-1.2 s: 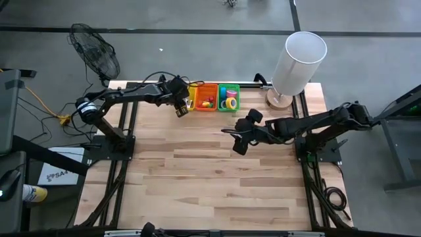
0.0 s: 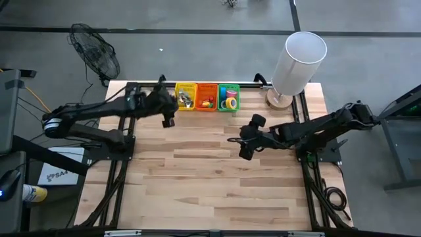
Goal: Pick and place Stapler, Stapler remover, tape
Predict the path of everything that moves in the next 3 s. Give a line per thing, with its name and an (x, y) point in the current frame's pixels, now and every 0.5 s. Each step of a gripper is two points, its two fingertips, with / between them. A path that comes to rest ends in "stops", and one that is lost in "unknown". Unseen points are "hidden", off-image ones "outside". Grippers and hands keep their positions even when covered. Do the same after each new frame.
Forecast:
robot's left gripper: (175, 98)/(177, 107) (177, 126)/(177, 136) (175, 130)/(176, 140) (171, 130)/(172, 139) (164, 125)/(166, 134) stops
robot's right gripper: (236, 139)/(240, 129) (246, 140)/(248, 130) (249, 135)/(251, 126) (251, 132)/(253, 124) (256, 128)/(258, 120) (260, 129)/(262, 121) (260, 130)/(262, 121)

